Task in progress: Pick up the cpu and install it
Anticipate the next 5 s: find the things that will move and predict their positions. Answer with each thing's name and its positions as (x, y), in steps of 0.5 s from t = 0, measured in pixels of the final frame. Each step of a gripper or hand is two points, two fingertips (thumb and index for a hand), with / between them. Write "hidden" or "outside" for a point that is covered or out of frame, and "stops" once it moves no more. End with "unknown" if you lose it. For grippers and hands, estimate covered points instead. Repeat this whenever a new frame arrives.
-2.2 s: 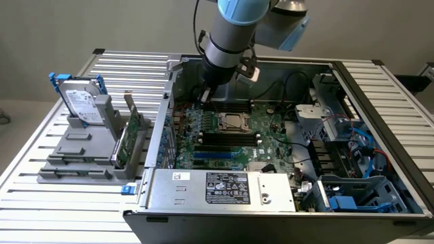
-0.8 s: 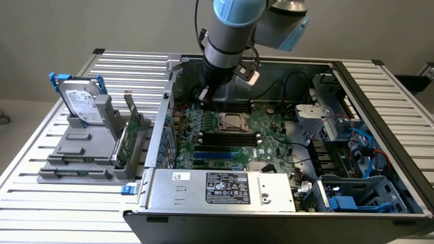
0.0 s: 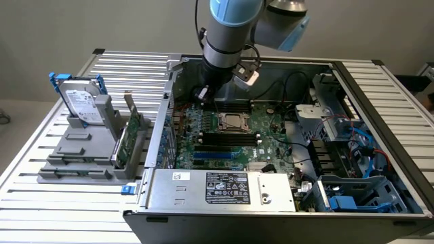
thin metal CPU socket lever: (216, 107) (217, 107) (217, 106) (217, 106) (218, 106) (220, 106) (222, 106) (225, 106) stops
gripper: (210, 101)/(210, 101) (209, 100)/(209, 99) (208, 97)/(208, 97) (208, 96)/(208, 96) (210, 96)/(210, 96) (212, 96)/(212, 96) (216, 97)/(216, 96) (220, 97)/(220, 96) (222, 97)/(222, 97) (222, 99)/(222, 99) (222, 102)/(222, 102)

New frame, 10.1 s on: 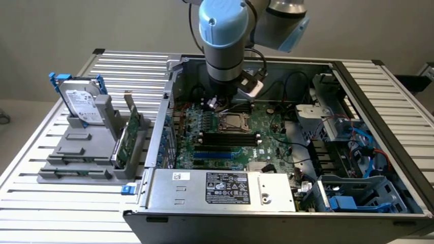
human hand on the left: outside outside outside outside outside outside outside outside outside (302, 16)/(297, 20) (257, 24)/(249, 27)
human hand on the right: outside outside outside outside outside outside outside outside outside (335, 26)/(336, 31) (293, 25)/(294, 30)

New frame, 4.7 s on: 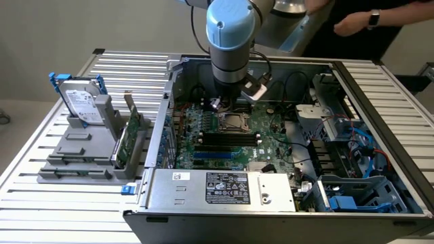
human hand on the left: (302, 16)/(297, 20) (227, 29)/(217, 32) (152, 42)/(136, 44) (60, 48)/(50, 58) outside outside outside outside outside outside outside
human hand on the right: (335, 26)/(336, 31) (266, 24)/(266, 30) (197, 22)/(197, 28) (100, 21)/(101, 27) outside outside outside outside outside outside outside

